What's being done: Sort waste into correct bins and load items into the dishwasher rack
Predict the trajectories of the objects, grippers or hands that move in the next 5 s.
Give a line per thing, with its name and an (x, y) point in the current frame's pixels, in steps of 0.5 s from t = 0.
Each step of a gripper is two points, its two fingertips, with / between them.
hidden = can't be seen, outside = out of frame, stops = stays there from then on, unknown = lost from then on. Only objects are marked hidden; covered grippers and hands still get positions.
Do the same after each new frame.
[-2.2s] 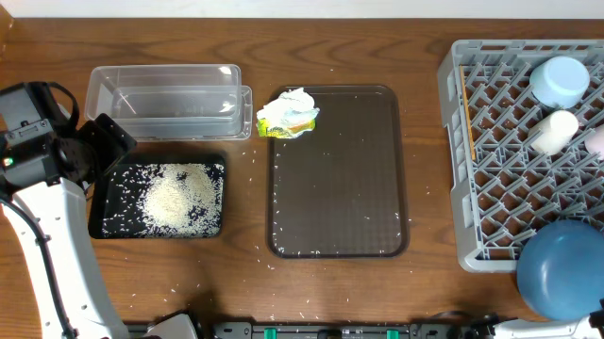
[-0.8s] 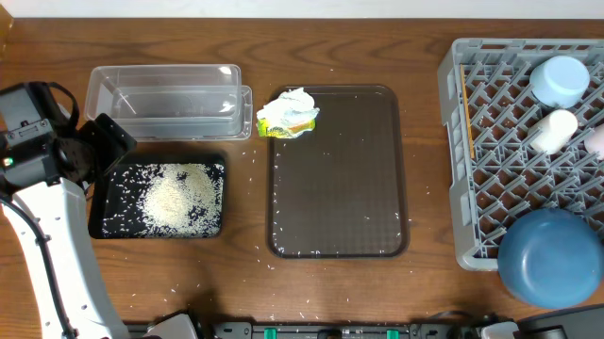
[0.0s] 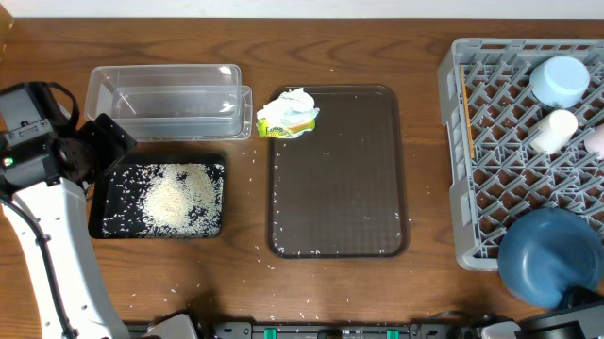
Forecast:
blue plate: (551, 258) (550, 234) (546, 217) (541, 201) (540, 198) (540, 198) (539, 198) (537, 198) (537, 205) (535, 211) (528, 201)
grey dishwasher rack: (538, 154) (537, 152) (536, 148) (535, 143) (535, 142) (535, 142) (535, 142) (534, 142) (534, 150) (532, 155) (526, 146)
robot's right gripper: (565, 324)/(565, 324) (563, 287)/(563, 287) (565, 254)/(565, 254) (576, 231)/(576, 231) (565, 151)/(566, 157) (473, 97)/(496, 111) (460, 120)/(478, 129) (455, 134)/(459, 135) (455, 151)/(456, 151) (454, 145)/(455, 145) (436, 147)/(437, 147)

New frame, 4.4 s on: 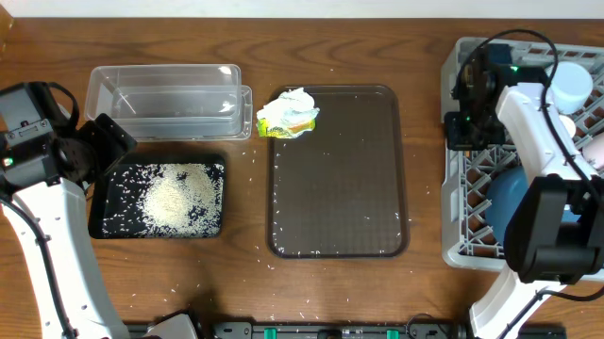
blue plate: (536, 213) (530, 203) (523, 193) (521, 189) stops
grey dishwasher rack: (533, 157) (527, 148) (521, 139) (519, 135) stops
robot's left gripper: (87, 172)/(123, 138) (87, 172)/(123, 138) (87, 172)/(123, 138) (87, 172)/(123, 138) (87, 172)/(123, 138) (87, 172)/(123, 138) (87, 172)/(123, 138) (87, 172)/(123, 138) (104, 171)/(133, 133) (198, 118)/(226, 93) (261, 58)/(306, 59)
robot's right gripper: (455, 147)/(456, 147) (442, 147)/(442, 147) (434, 138)/(436, 138) (434, 132)/(444, 133) (427, 91)/(477, 98) (462, 66)/(515, 74) (529, 91)/(584, 109) stops

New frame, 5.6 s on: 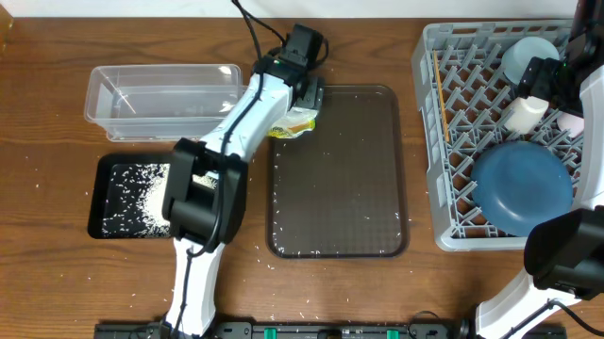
crumpled white napkin: (288, 110) (295, 109) (295, 100) (289, 84) (212, 76) (179, 99) (176, 105) stops
yellow-green snack wrapper: (286, 126) (289, 128) (293, 130) (296, 133) (296, 134) (296, 134) (296, 134) (296, 134) (296, 134) hidden (293, 132)
robot's left gripper: (274, 88)/(310, 94) (277, 97)/(306, 102) (291, 105)/(292, 105) (281, 70)/(282, 70) (181, 70)/(186, 65) (176, 78)/(198, 52) (288, 101)/(317, 108) (302, 117)/(329, 140) (292, 122)/(318, 143) (296, 128)/(314, 141) (296, 121)/(297, 121)

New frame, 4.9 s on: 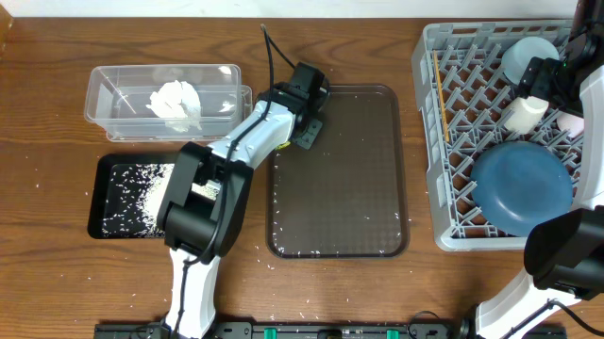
yellow-green snack wrapper: (293, 132) hidden (188, 88) stops
robot's left gripper: (299, 129)/(300, 130) (229, 60)/(234, 58) (154, 85)/(173, 54) (148, 128)/(172, 96) (168, 220)/(199, 187) (169, 226)/(202, 193) (192, 186)/(235, 190) (190, 193)/(234, 201) (180, 192)/(227, 199) (170, 190)/(220, 194) (169, 190)/(219, 194)

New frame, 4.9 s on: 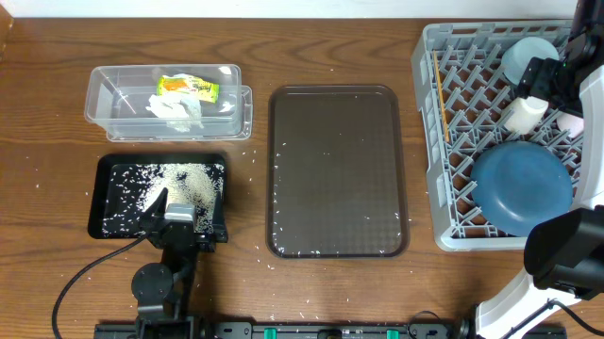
robot's right gripper: (531, 92)/(586, 111) (531, 92)/(586, 111) (531, 92)/(586, 111) (566, 75)/outside (595, 60)/outside (508, 142)/(559, 170) (471, 178)/(519, 192) (460, 183)/(507, 193) (436, 193)/(488, 191) stops

